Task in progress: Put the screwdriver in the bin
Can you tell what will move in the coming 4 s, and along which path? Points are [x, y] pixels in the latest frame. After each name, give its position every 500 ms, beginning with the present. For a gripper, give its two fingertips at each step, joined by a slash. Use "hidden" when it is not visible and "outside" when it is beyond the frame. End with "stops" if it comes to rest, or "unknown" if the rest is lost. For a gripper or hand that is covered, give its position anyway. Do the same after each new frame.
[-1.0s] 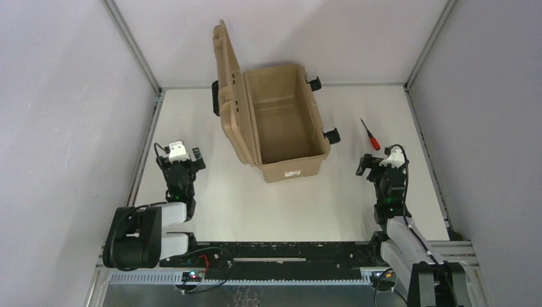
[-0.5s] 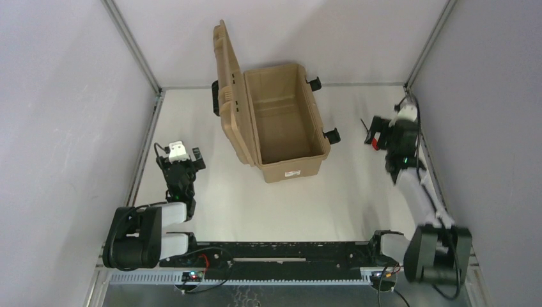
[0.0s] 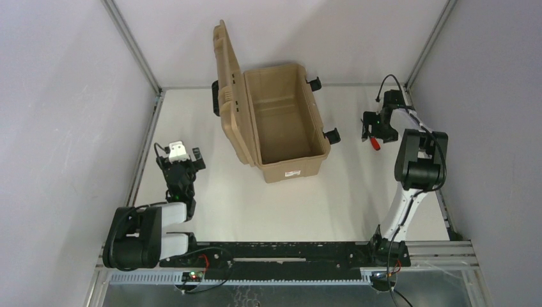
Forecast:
red-handled screwdriver: [371, 137] [373, 137] [383, 110] [342, 85] [284, 98] [283, 126] [280, 133] [278, 134] [274, 133]
right gripper: [363, 139]/[383, 142] [371, 142]/[377, 143] [379, 118]/[385, 119] [338, 96]/[345, 98] [282, 107]/[289, 107] [279, 131]/[292, 131] [277, 122]/[300, 122] [301, 95]/[321, 96] [365, 91]/[381, 95]

